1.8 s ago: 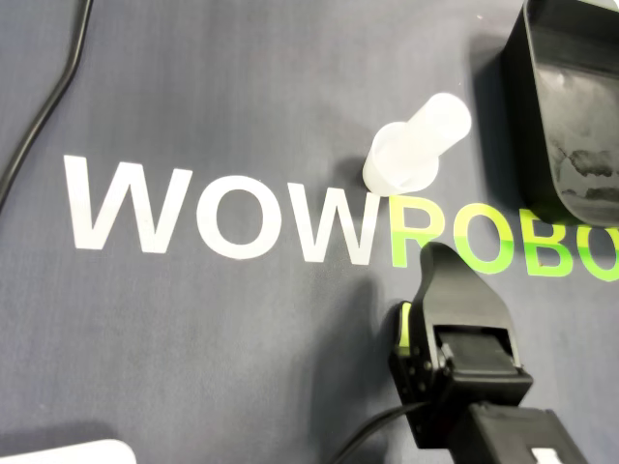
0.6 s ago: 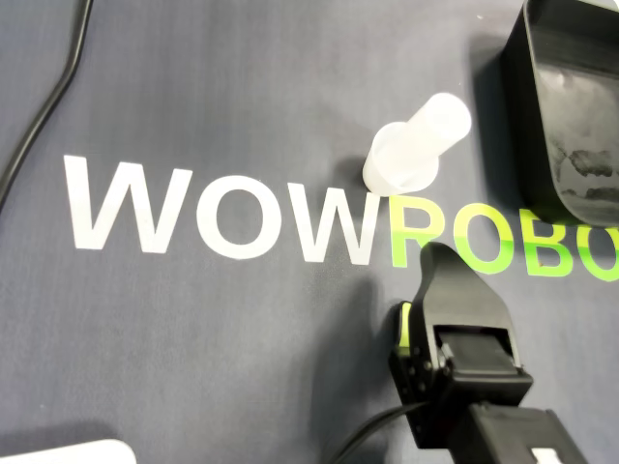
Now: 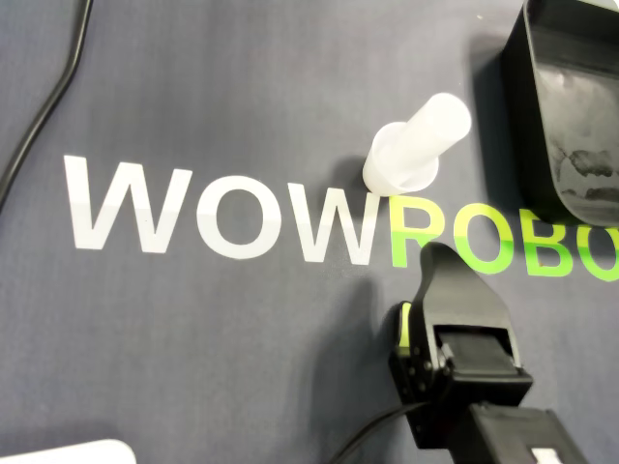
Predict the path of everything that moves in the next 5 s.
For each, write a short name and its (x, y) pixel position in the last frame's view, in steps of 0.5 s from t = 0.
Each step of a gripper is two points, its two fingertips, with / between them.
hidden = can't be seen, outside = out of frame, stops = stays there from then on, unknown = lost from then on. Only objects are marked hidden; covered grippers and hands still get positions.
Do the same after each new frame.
gripper: (412, 274)/(404, 306) (412, 274)/(404, 306) (412, 274)/(404, 306) (412, 274)/(404, 306) (412, 274)/(404, 306) (410, 274)/(402, 306) (410, 274)/(402, 306) (432, 241)/(421, 274) (480, 172)/(480, 208) (473, 106)/(521, 118) (464, 75)/(514, 84)

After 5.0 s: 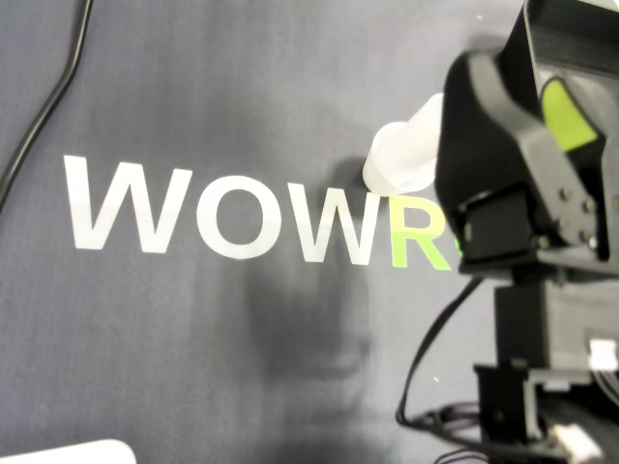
gripper: (464, 75)/(514, 84) (439, 53)/(486, 61) (405, 63)/(448, 70) (390, 93)/(429, 99) (383, 102)/(417, 107) (395, 109)/(412, 112) (401, 108)/(408, 110) (427, 72)/(434, 74) outside outside outside

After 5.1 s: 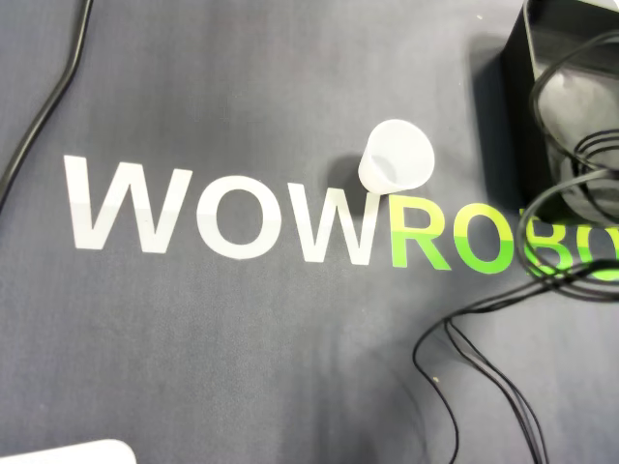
translucent white plastic tube: hidden hidden hidden (585, 19) (519, 57) (466, 84) (445, 90) hidden hidden (417, 135) (417, 135)
gripper: outside outside outside outside outside/(500, 1) (428, 55)/(435, 56) (400, 78)/(407, 79) (379, 92)/(401, 94) (428, 23)/(461, 27) (533, 34)/(538, 65) (436, 232)/(428, 268)

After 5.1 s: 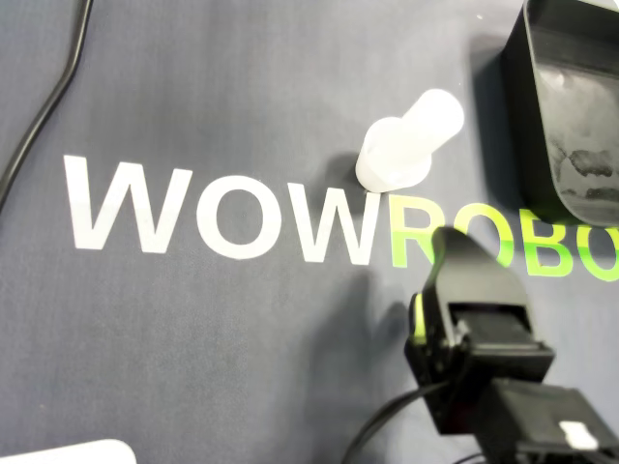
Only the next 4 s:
gripper: (427, 251)/(420, 287) (415, 279)/(407, 311) stops

